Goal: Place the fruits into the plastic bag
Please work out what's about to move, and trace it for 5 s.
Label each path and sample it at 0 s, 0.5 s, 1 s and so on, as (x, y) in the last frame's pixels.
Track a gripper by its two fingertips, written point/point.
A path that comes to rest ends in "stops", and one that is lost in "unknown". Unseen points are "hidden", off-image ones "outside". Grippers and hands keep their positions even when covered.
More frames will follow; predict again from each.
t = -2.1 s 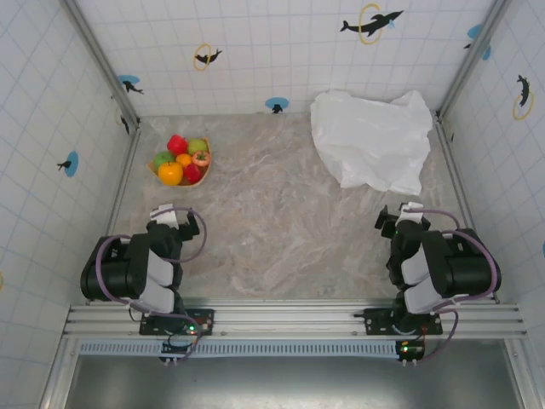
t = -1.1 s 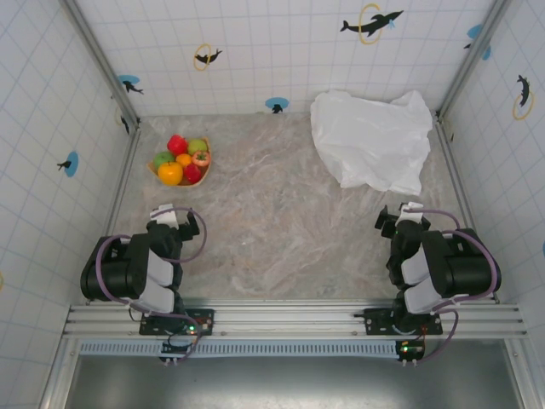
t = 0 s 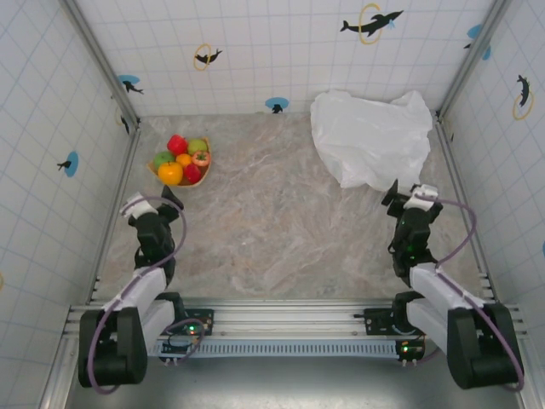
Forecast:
white plastic bag: (371, 141) (371, 141) (371, 141) (367, 146) (377, 175) (374, 175) (365, 170) (354, 177) (342, 204) (348, 188) (352, 176)
robot's left gripper: (142, 204)/(166, 187) (185, 181)/(202, 166) (222, 186)/(243, 177) (223, 192)/(245, 183) (227, 197)/(250, 189) (236, 197)/(258, 190) (237, 197)/(260, 191) (236, 199)/(259, 192) (279, 200)/(299, 201) (323, 226)/(341, 233) (277, 201)/(302, 210)
robot's right gripper: (397, 181)/(429, 192) (371, 166)/(404, 170) (336, 161)/(363, 155) (335, 168)/(337, 167) (351, 195)/(380, 192) (366, 146)/(391, 162) (364, 141)/(374, 154) (359, 159)/(359, 159) (346, 188)/(346, 187) (346, 163)/(354, 162) (328, 182)/(353, 169)

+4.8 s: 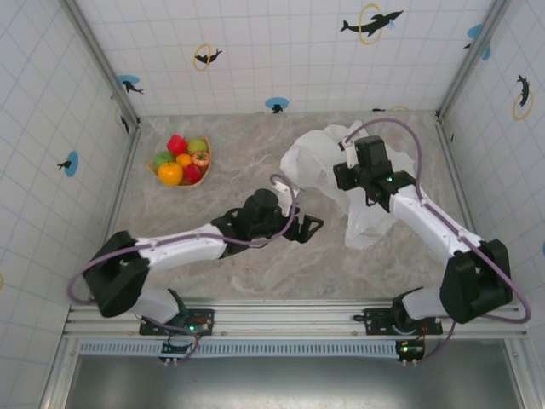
white plastic bag: (352, 176) (353, 176) (353, 176) (353, 177) (350, 183) (346, 191) (337, 195) (329, 194) stops
robot's left gripper: (300, 211)/(322, 223) (251, 199)/(278, 202) (247, 203)/(274, 204) (249, 203)/(276, 204) (270, 193)/(296, 198) (287, 190)/(299, 193) (291, 193)/(293, 193) (279, 195)/(284, 196) (266, 201)/(288, 208) (275, 199)/(288, 204) (280, 193)/(280, 193)
robot's right gripper: (335, 170)/(354, 163) (323, 194)/(345, 174) (333, 182)/(348, 167) (345, 171)/(346, 171) (342, 177)/(342, 177) (336, 181)/(338, 180) (331, 196)/(343, 185) (327, 181)/(327, 181) (331, 180)/(332, 180) (325, 180)/(325, 180) (338, 181)/(338, 181)

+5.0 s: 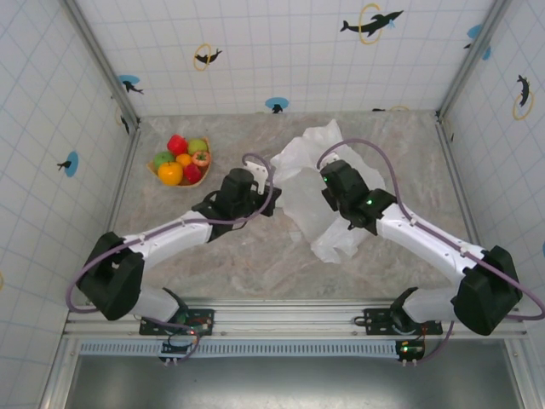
large yellow-orange fruit: (170, 173) (170, 173) (170, 173) (170, 173) (170, 173) (170, 173) (170, 173) (198, 184) (250, 203) (292, 213) (311, 203)
robot's left gripper: (280, 192)/(280, 192) (279, 199)/(283, 200) (263, 188)/(280, 190) (186, 170)/(210, 162) (150, 170)/(176, 156) (154, 175)/(180, 163) (158, 178)/(181, 167) (161, 177)/(181, 168) (179, 172)/(199, 163) (302, 220)/(319, 228) (301, 201)/(321, 206)
robot's right gripper: (340, 179)/(340, 179) (343, 172)/(343, 172) (341, 184)/(341, 184) (335, 187)/(335, 187) (329, 177)/(329, 177) (328, 179)/(328, 179) (327, 181)/(328, 180) (328, 180)/(328, 180) (330, 173)/(330, 173) (325, 172)/(325, 172) (322, 171)/(322, 171)

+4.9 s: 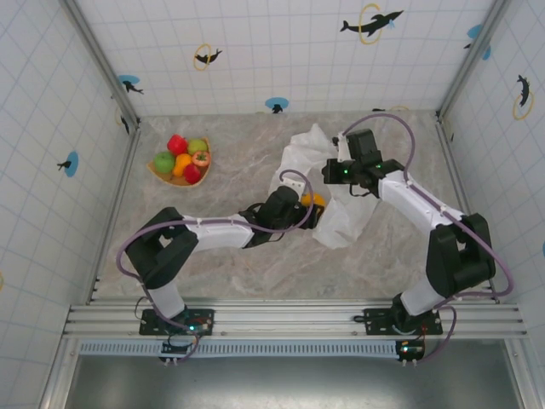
white plastic bag: (326, 187) (319, 189) (311, 186) (311, 184) (315, 187) (321, 188) stops
large yellow-orange fruit: (312, 204) (310, 196) (308, 188) (310, 185) (317, 182) (325, 179) stops
robot's left gripper: (303, 205)/(322, 210) (308, 195)/(328, 201) (304, 183)/(323, 187) (311, 177)/(331, 180) (304, 183)/(328, 188) (301, 192)/(323, 201) (288, 187)/(303, 197) (240, 163)/(259, 165) (174, 150)/(203, 140) (156, 150)/(181, 137) (163, 147)/(186, 135)
robot's right gripper: (323, 171)/(323, 171) (319, 174)/(319, 174) (315, 171)/(315, 171) (311, 171)/(311, 171) (317, 180)/(317, 180) (326, 178)/(326, 178) stops

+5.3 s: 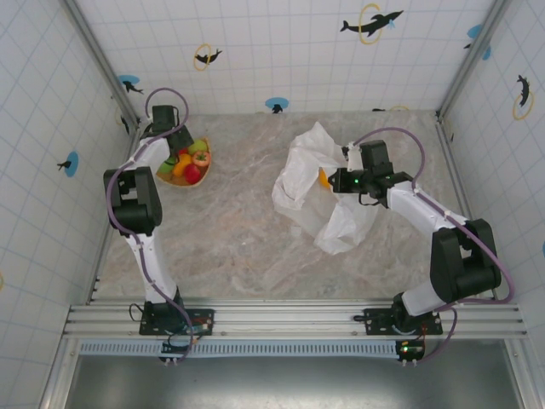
red bell pepper: (177, 145) hidden hidden (247, 153) (285, 185) (312, 208) (314, 204) (316, 200) (319, 199) (326, 201) (330, 202)
robot's left gripper: (167, 147)/(186, 138) (169, 145)/(184, 137) (160, 125)/(176, 117) (186, 134)/(202, 127) (299, 189)/(314, 197) (305, 204)/(319, 212) (315, 200)/(329, 207) (323, 193)/(338, 198) (320, 196)/(340, 202) (310, 188)/(330, 196) (299, 189)/(319, 198)
robot's right gripper: (328, 180)/(328, 180) (328, 180)/(328, 180) (328, 180)/(328, 180) (328, 180)/(328, 180) (324, 177)/(324, 177) (320, 175)/(320, 175) (317, 177)/(317, 177) (322, 174)/(322, 174) (322, 174)/(322, 174) (326, 174)/(326, 174) (327, 179)/(327, 179)

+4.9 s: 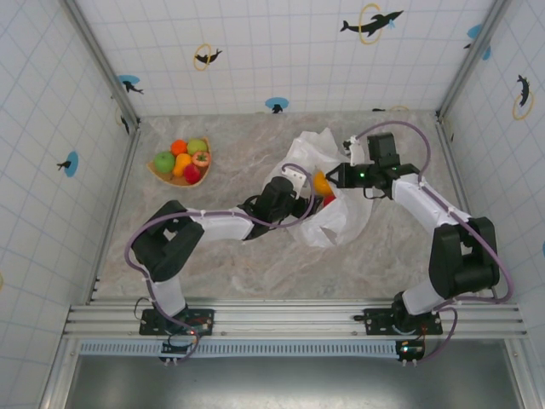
robot's left gripper: (301, 189)/(321, 199) (294, 180)/(312, 189) (307, 194)/(320, 206) (287, 168)/(301, 180) (236, 145)/(257, 146) (170, 143)/(194, 133) (160, 143)/(182, 132) (149, 151)/(170, 138) (151, 157)/(172, 146) (155, 164)/(175, 153) (154, 164)/(174, 154)

